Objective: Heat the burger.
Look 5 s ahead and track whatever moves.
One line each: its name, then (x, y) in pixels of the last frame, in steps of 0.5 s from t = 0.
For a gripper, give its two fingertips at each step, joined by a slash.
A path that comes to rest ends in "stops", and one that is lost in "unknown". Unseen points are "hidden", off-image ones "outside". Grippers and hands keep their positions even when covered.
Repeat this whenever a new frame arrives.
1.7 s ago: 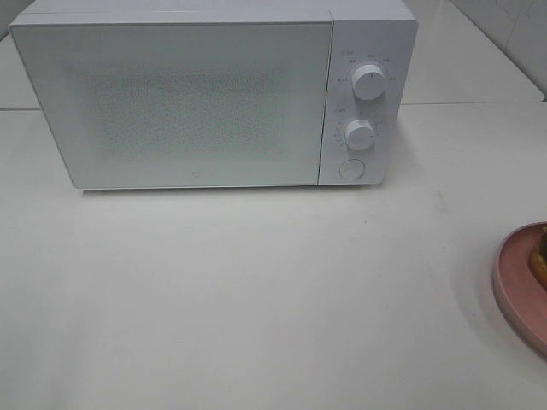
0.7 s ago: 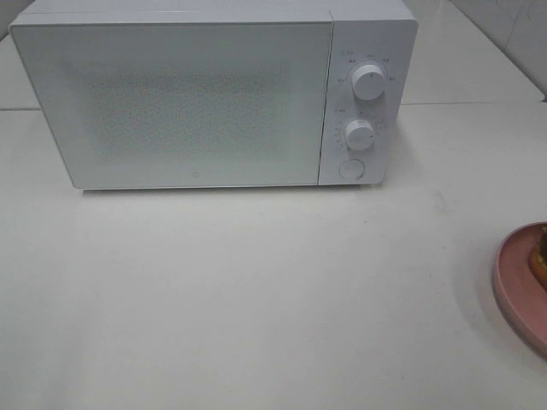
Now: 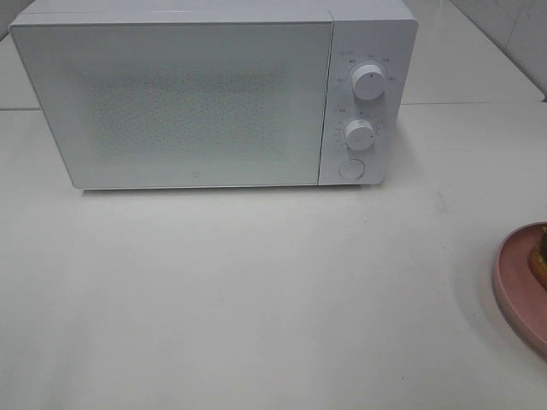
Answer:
black robot gripper: outside outside outside outside (448, 120)/(456, 116) (424, 138)/(433, 134) (401, 156)/(409, 153) (378, 174)/(385, 171) (415, 196)/(419, 192) (406, 201)/(407, 196) (391, 199)/(393, 194)

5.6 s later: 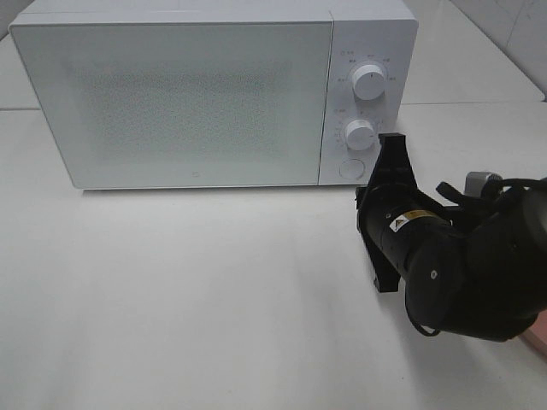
white microwave door: (175, 105) (175, 105) (175, 105) (175, 105) (175, 105) (175, 105) (174, 117) (146, 152) (100, 185) (63, 205) (63, 205)
black robot gripper: (374, 197)/(375, 192) (368, 190)/(368, 185) (361, 182)/(362, 178) (355, 175)/(356, 171) (354, 173)/(355, 169) (352, 171)/(353, 167) (349, 171)/(350, 166) (347, 171)/(348, 167) (348, 170)/(349, 166) (350, 170)/(351, 165) (357, 170)/(358, 166)

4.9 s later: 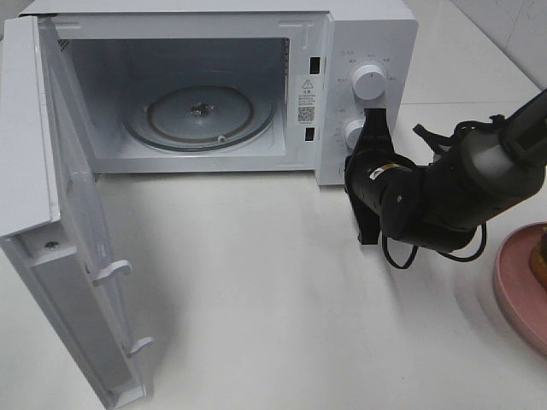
black robot gripper: (356, 168)/(356, 164) (363, 179)/(365, 176) (370, 190)/(374, 188) (398, 213)/(413, 208) (439, 244)/(472, 235) (480, 275)/(532, 261) (469, 291)/(532, 276) (465, 304)/(536, 289) (472, 313)/(542, 300) (488, 318)/(532, 308) (505, 314)/(520, 305)

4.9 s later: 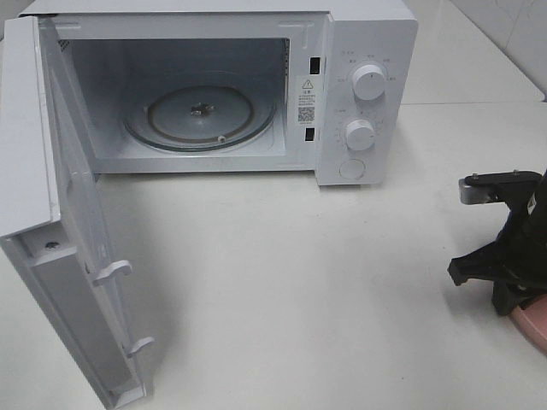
pink plate: (545, 291) (545, 286) (545, 281) (545, 271) (545, 280) (545, 289) (544, 294) (506, 296) (483, 296) (460, 294) (422, 281)
burger: hidden hidden hidden hidden hidden hidden hidden (500, 242) (473, 251) (442, 255) (388, 246)
black robot gripper: (503, 314)/(518, 305) (515, 314)/(527, 303) (520, 311)/(531, 300) (518, 302)/(528, 291) (530, 320)/(538, 307) (525, 339)/(533, 325) (500, 347)/(509, 330) (482, 349)/(488, 328) (481, 336)/(486, 312) (477, 311)/(482, 287) (437, 295)/(441, 272)

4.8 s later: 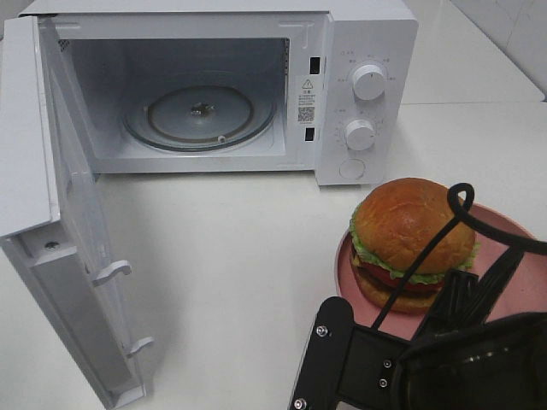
pink plate: (442, 283) (393, 279) (369, 268) (337, 253) (316, 246) (298, 217) (279, 184) (260, 165) (234, 154) (211, 132) (206, 112)
burger: (413, 245) (350, 248) (327, 239) (296, 231) (277, 228) (261, 201) (245, 168) (224, 150) (200, 139) (179, 115) (177, 93)
black robot gripper: (457, 297)/(462, 274) (408, 292)/(409, 270) (387, 276)/(387, 254) (364, 253)/(362, 231) (351, 237)/(346, 217) (339, 204)/(335, 184) (324, 166)/(319, 147) (299, 147)/(295, 129) (272, 135)/(268, 118) (248, 113)/(244, 96) (240, 91)/(237, 75)

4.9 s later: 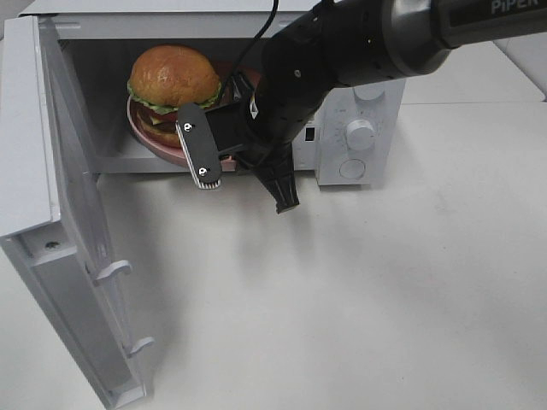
pink plate: (204, 115) (211, 100) (213, 103) (210, 111) (201, 110) (191, 108) stops
burger: (175, 96) (182, 82) (185, 86) (180, 96) (171, 93) (162, 91) stops
black robot gripper: (241, 93)/(238, 77) (238, 81)/(235, 66) (234, 85)/(232, 70) (227, 93)/(224, 78) (220, 91)/(216, 76) (212, 90)/(209, 73) (214, 95)/(210, 69) (215, 101)/(212, 65) (228, 124)/(226, 56) (244, 158)/(250, 47) (264, 179)/(302, 54)

